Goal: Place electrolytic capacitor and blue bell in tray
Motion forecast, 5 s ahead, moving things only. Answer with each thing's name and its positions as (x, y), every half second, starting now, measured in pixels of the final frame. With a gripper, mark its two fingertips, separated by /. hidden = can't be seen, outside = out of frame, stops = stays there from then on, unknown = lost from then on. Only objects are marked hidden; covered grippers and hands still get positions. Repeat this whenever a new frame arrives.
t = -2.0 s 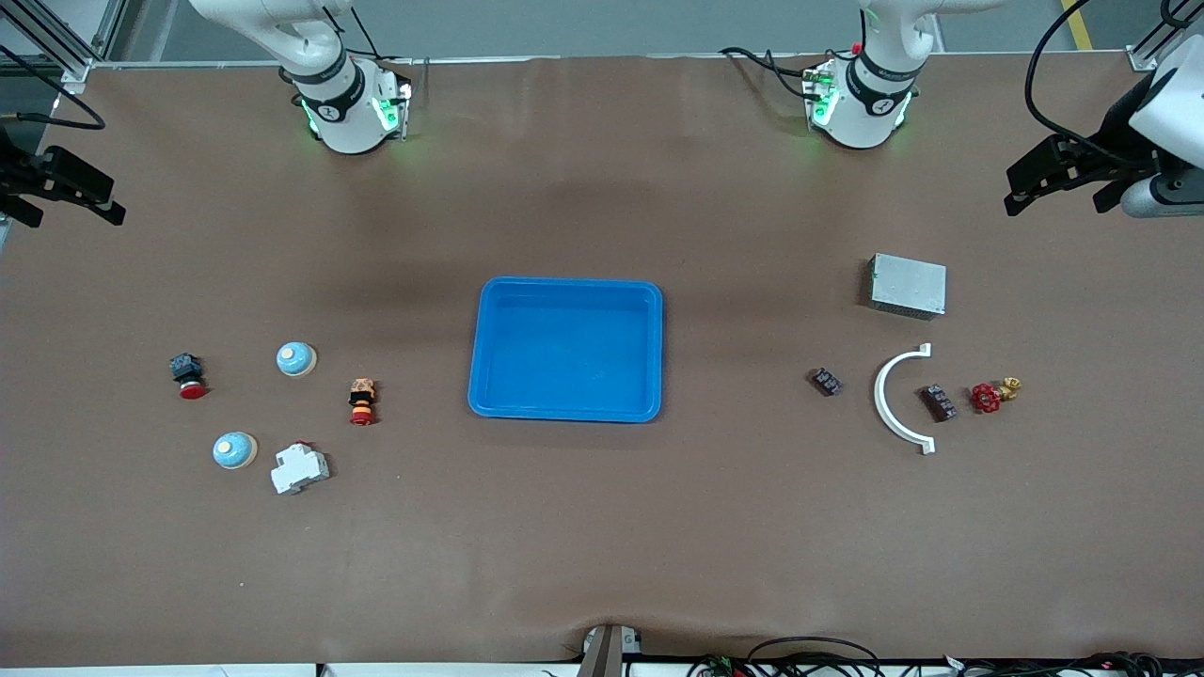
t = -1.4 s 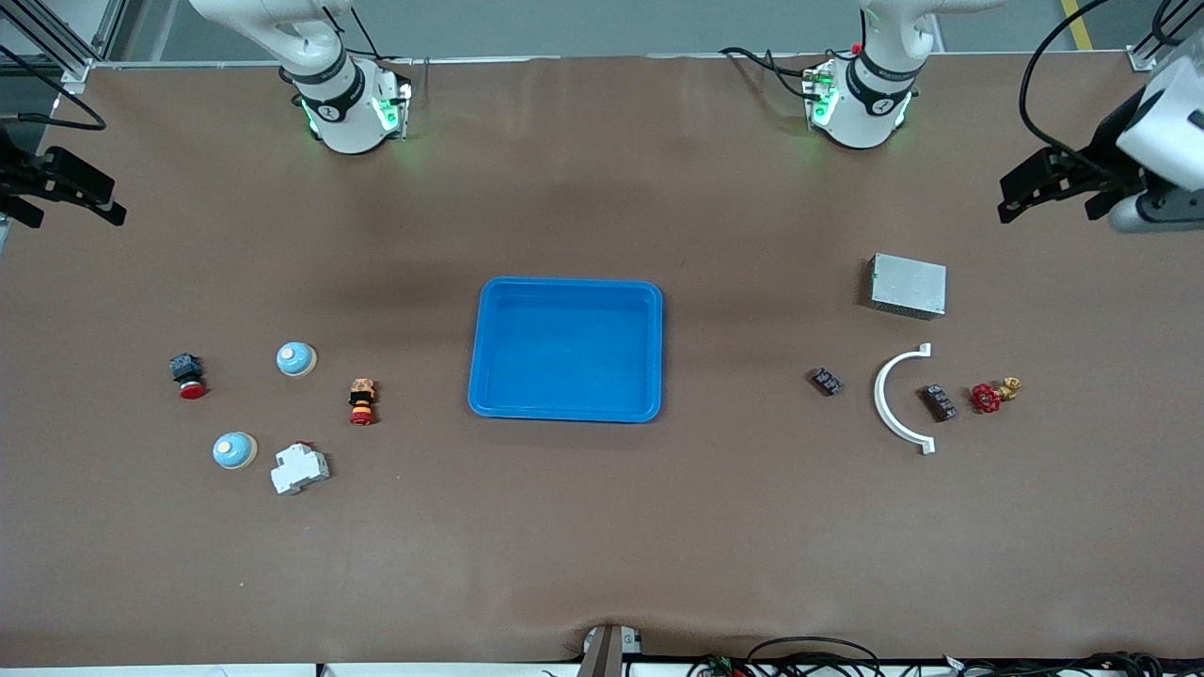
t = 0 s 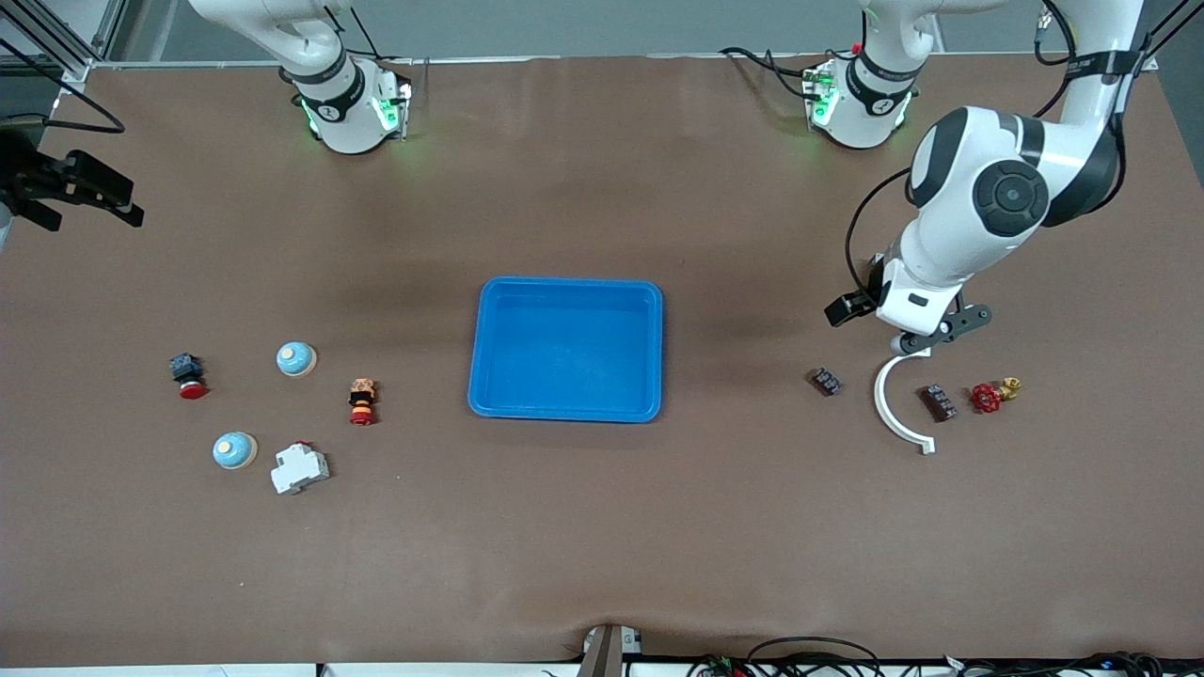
black electrolytic capacitor: (824, 382) (824, 382) (824, 382) (824, 382) (824, 382) (824, 382) (824, 382) (828, 377) (836, 368) (770, 350) (687, 334)
robot's left gripper: (836, 321)/(885, 301) (824, 338)/(859, 314) (819, 356)/(843, 334) (820, 370)/(843, 348) (824, 389)/(845, 365) (818, 399)/(838, 375) (821, 393)/(834, 378) (824, 388)/(834, 376) (835, 377)/(845, 365) (773, 360)/(783, 347) (675, 342)/(683, 328)
robot's right gripper: (65, 226)/(141, 221) (114, 291)/(184, 285) (173, 348)/(234, 342) (221, 360)/(274, 355) (253, 352)/(302, 347) (259, 361)/(308, 355) (266, 363)/(313, 357) (268, 362)/(315, 356) (269, 362)/(316, 356) (278, 363)/(311, 358) (281, 363)/(313, 357)

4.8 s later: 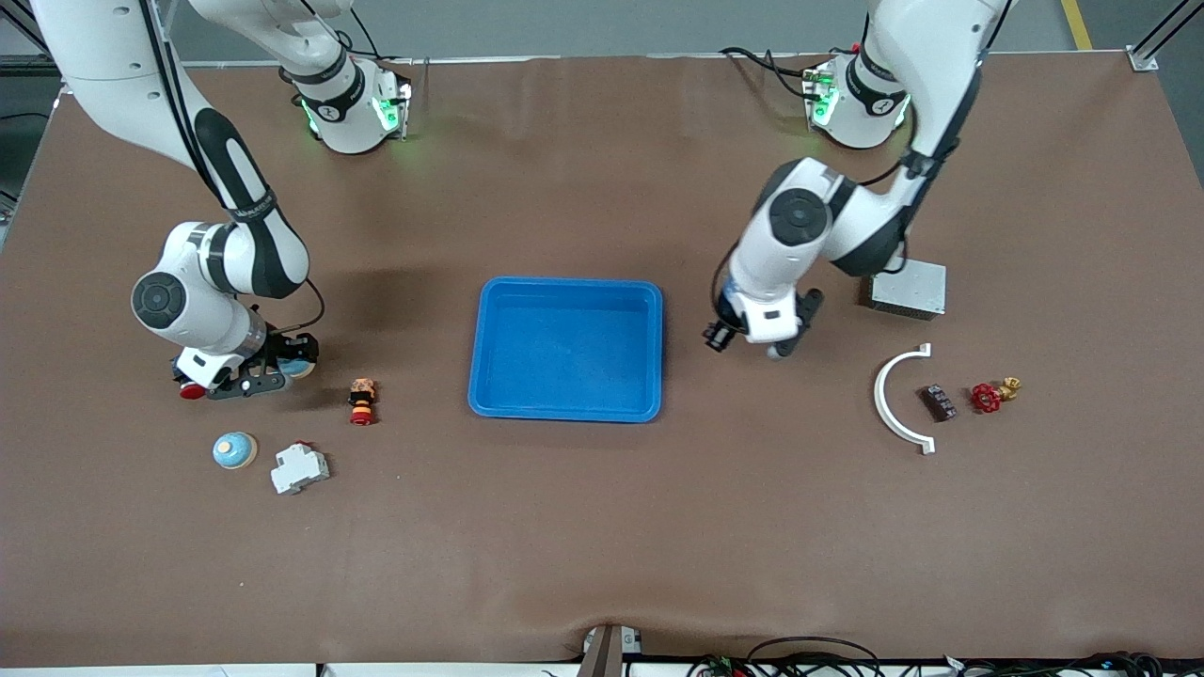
blue bell: (295, 357) (305, 346) (373, 322) (432, 320) (490, 318) (510, 321) (520, 319) stops
black electrolytic capacitor: (717, 337) (634, 329) (625, 325) stops
robot's left gripper: (714, 346)/(723, 332) (630, 335)/(637, 320) (623, 333)/(634, 312) (673, 351)/(696, 307) (773, 375)/(803, 331) (857, 392)/(893, 353) (907, 402)/(947, 369) (905, 402)/(945, 373) (932, 414)/(969, 385) (920, 413)/(951, 390) (928, 408)/(940, 399)
robot's right gripper: (279, 364)/(311, 358) (290, 348)/(322, 343) (359, 318)/(392, 320) (445, 301)/(477, 308) (475, 312)/(506, 319) (501, 310)/(531, 318) (505, 312)/(534, 320) (500, 308)/(544, 320) (436, 282)/(487, 293) (288, 337)/(347, 330) (177, 388)/(238, 366)

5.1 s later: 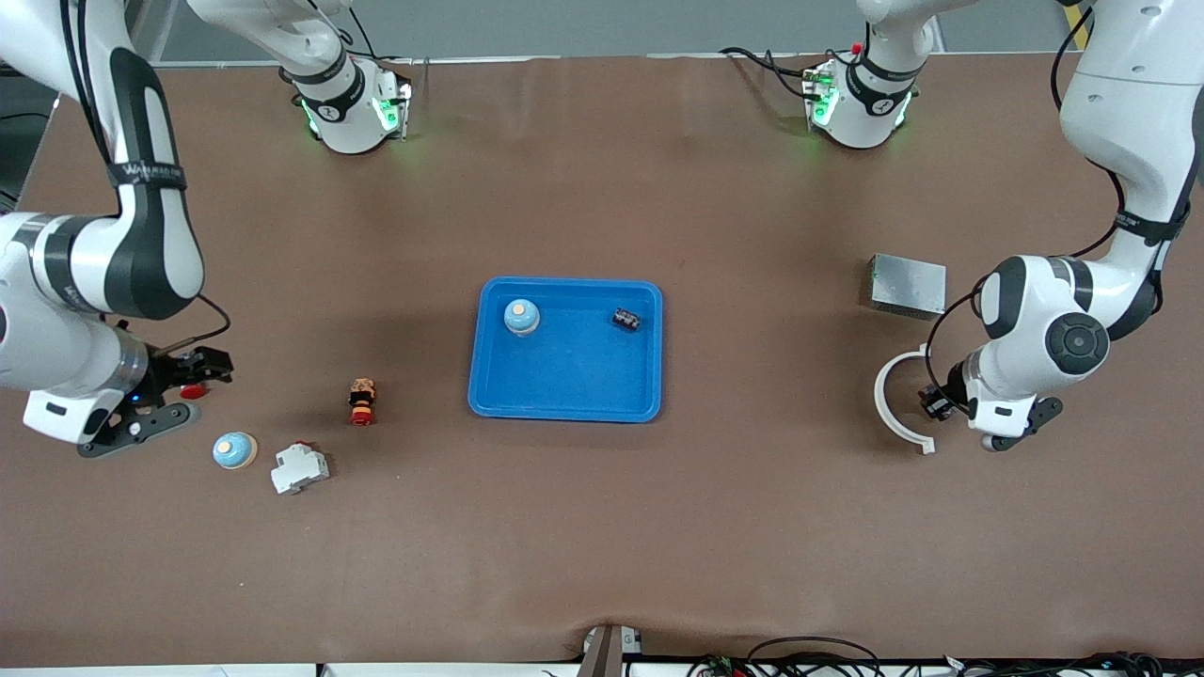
blue bell: (233, 449) (233, 449) (233, 449) (233, 449) (233, 449) (233, 449) (233, 449) (236, 449) (243, 446) (271, 427) (327, 403)
black electrolytic capacitor: (935, 402) (897, 382) (819, 368) (742, 355) (700, 353) (665, 358) (627, 357) stops
robot's left gripper: (927, 405)/(940, 396) (887, 384)/(901, 375) (810, 371)/(824, 361) (731, 356)/(744, 345) (697, 352)/(710, 341) (667, 356)/(679, 345) (629, 356)/(640, 344) (613, 365)/(626, 349) (627, 411)/(663, 375) (720, 415)/(769, 384) (794, 378)/(851, 348)
robot's right gripper: (166, 401)/(227, 377) (155, 451)/(211, 421) (177, 473)/(232, 445) (193, 457)/(244, 431) (201, 450)/(250, 427) (202, 456)/(250, 432) (208, 464)/(255, 439) (223, 462)/(257, 444) (228, 462)/(261, 443) (252, 432)/(285, 417) (312, 409)/(349, 401)

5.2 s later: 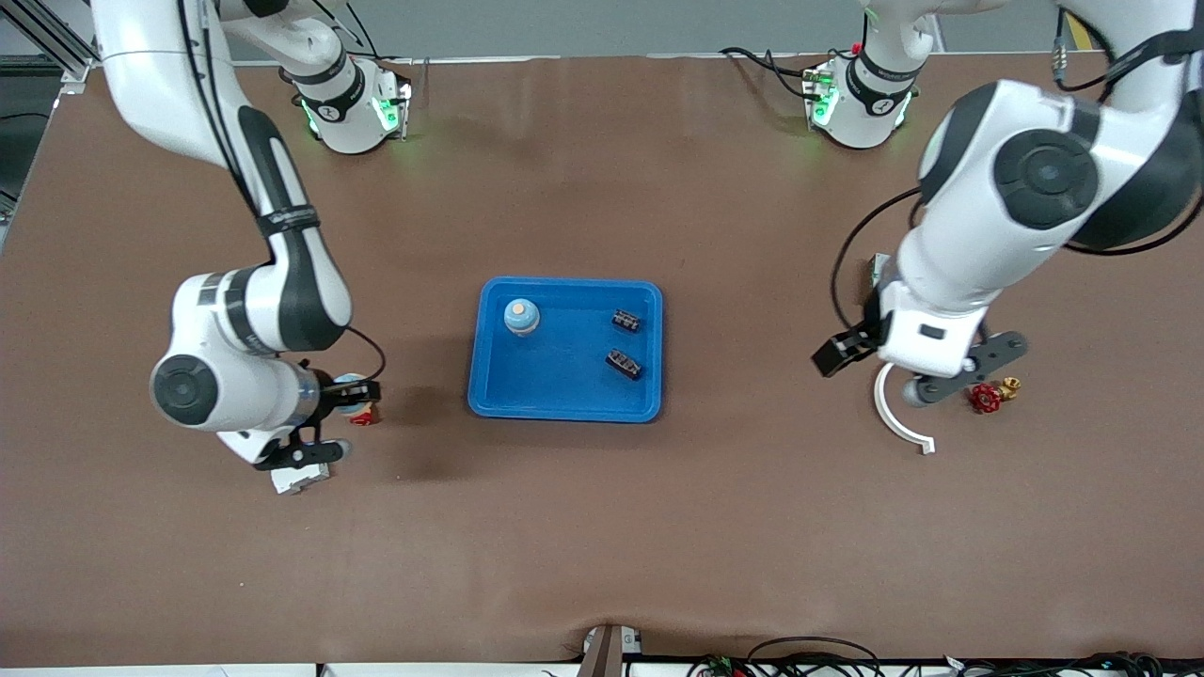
blue bell: (350, 395) (427, 380) (470, 375) (496, 371) (505, 370) stops
robot's left gripper: (832, 368)/(890, 337) (925, 319)/(990, 287) (971, 319)/(1041, 292) (993, 297)/(1068, 277) (1011, 255)/(1089, 242) (1012, 238)/(1091, 227) (1017, 216)/(1098, 207) stops
robot's right gripper: (338, 399)/(375, 394) (412, 383)/(449, 382) (455, 376)/(492, 377) (480, 370)/(515, 372) (490, 369)/(524, 372) (492, 370)/(526, 373) (490, 368)/(530, 372) (476, 351)/(524, 358) (395, 330)/(449, 337) (281, 324)/(338, 327) (177, 317)/(237, 321)

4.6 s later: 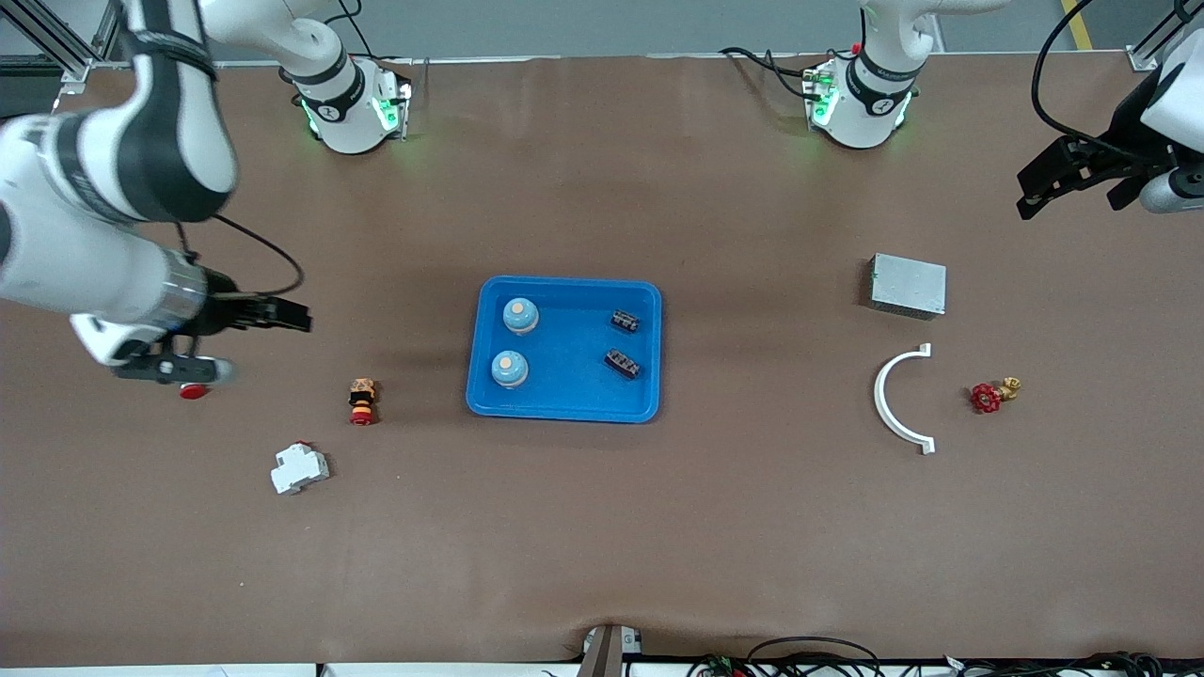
robot's right gripper: (248, 323)/(307, 324) (166, 319)/(227, 323) (145, 321)/(208, 327) (143, 322)/(205, 328) (146, 330)/(206, 334) (151, 333)/(210, 335) (154, 334)/(215, 334) (159, 334)/(222, 333) (153, 335)/(217, 334) (152, 333)/(215, 333) (93, 327)/(160, 329)

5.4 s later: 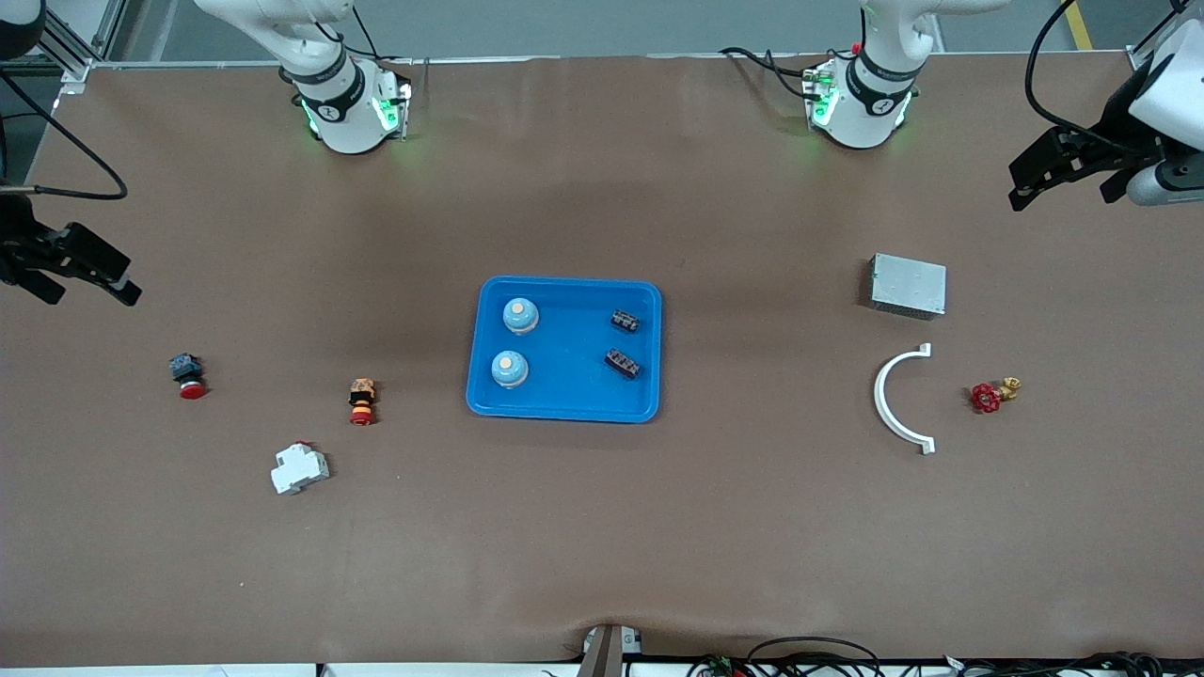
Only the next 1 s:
robot's right gripper: (66, 300)/(137, 301) (55, 295)/(128, 296) (29, 266)/(110, 270)

